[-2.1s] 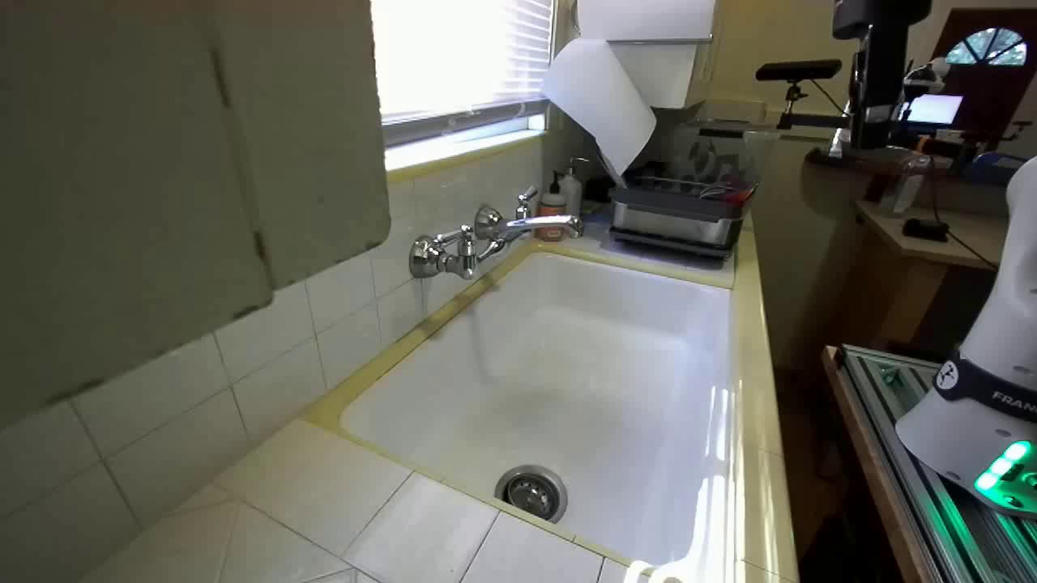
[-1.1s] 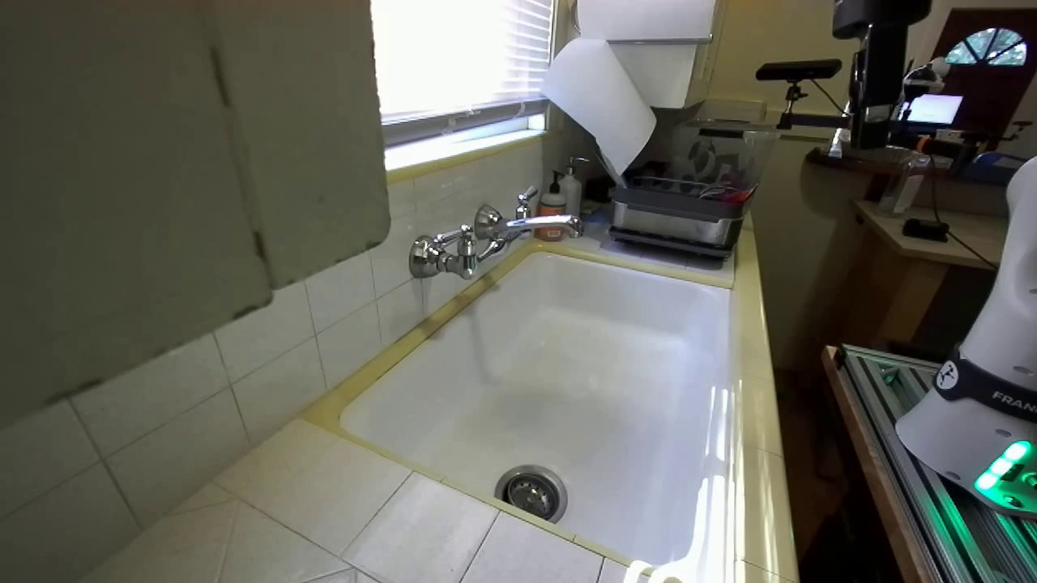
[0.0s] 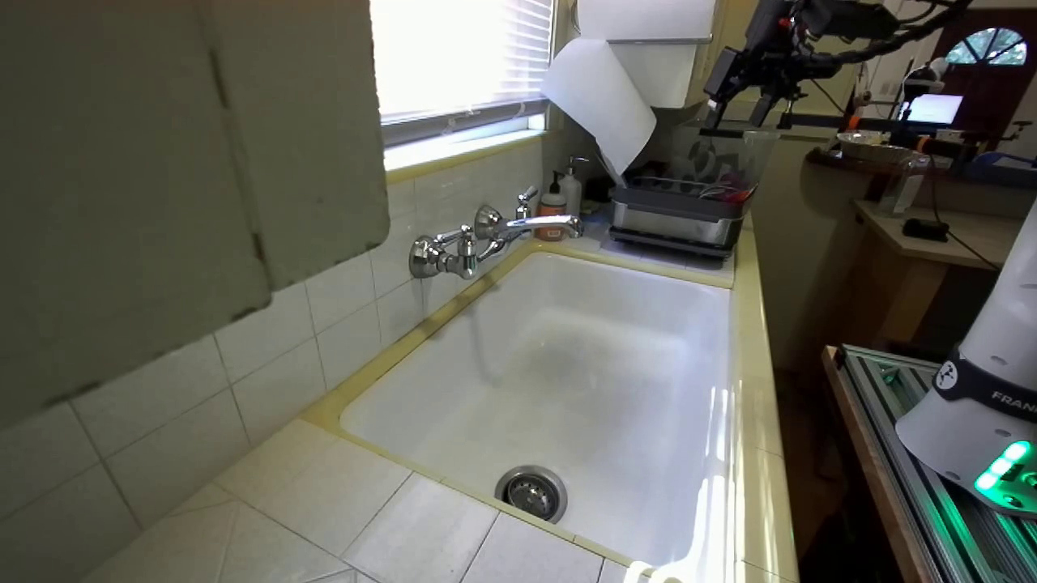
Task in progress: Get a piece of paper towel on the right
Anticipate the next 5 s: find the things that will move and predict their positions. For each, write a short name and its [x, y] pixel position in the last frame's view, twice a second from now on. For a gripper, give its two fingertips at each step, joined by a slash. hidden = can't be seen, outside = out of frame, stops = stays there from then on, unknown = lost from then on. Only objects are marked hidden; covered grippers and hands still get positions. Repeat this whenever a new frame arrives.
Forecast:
gripper: [752, 125]/[712, 128] [753, 125]/[711, 128] [720, 103]/[677, 97] [698, 103]/[658, 95] [697, 97]/[657, 90] [688, 76]/[650, 75] [673, 62]/[638, 70] [655, 65]/[624, 78] [638, 57]/[609, 71] [616, 62]/[587, 71] [595, 74]/[575, 76]

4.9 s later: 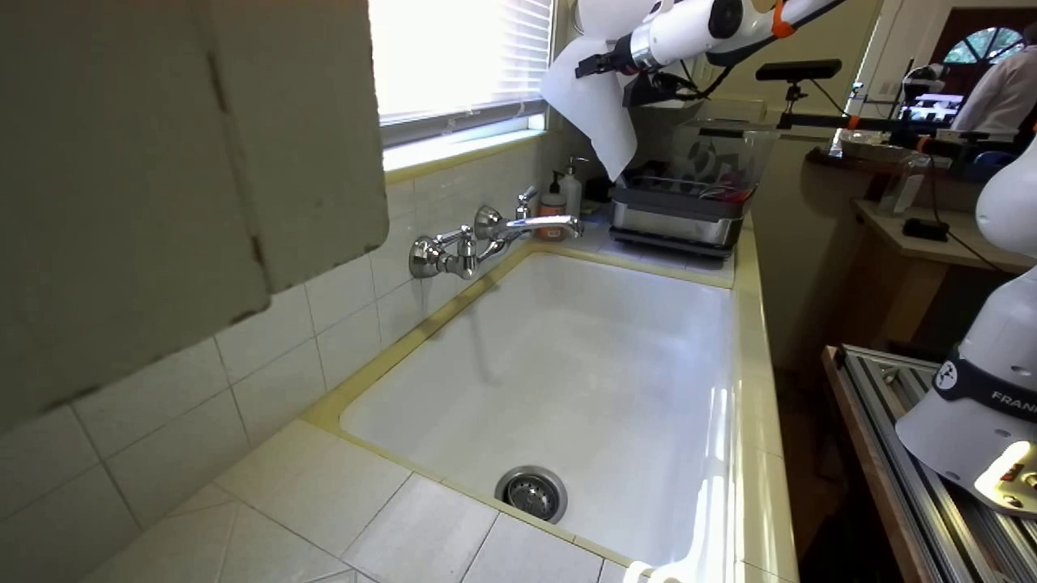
white paper towel sheet: [593, 102] [576, 99] [578, 105] [583, 125] [585, 146] [572, 145] [575, 138] [592, 132] [616, 125] [635, 127] [650, 136]
gripper: [601, 70]/[576, 74] [580, 79]/[572, 79] [578, 89]/[577, 89] [585, 107]/[584, 107] [589, 123]/[588, 123] [580, 121]/[579, 121] [584, 117]/[583, 117] [594, 113]/[594, 112] [613, 107]/[613, 107] [623, 116]/[623, 115] [632, 127]/[632, 127]

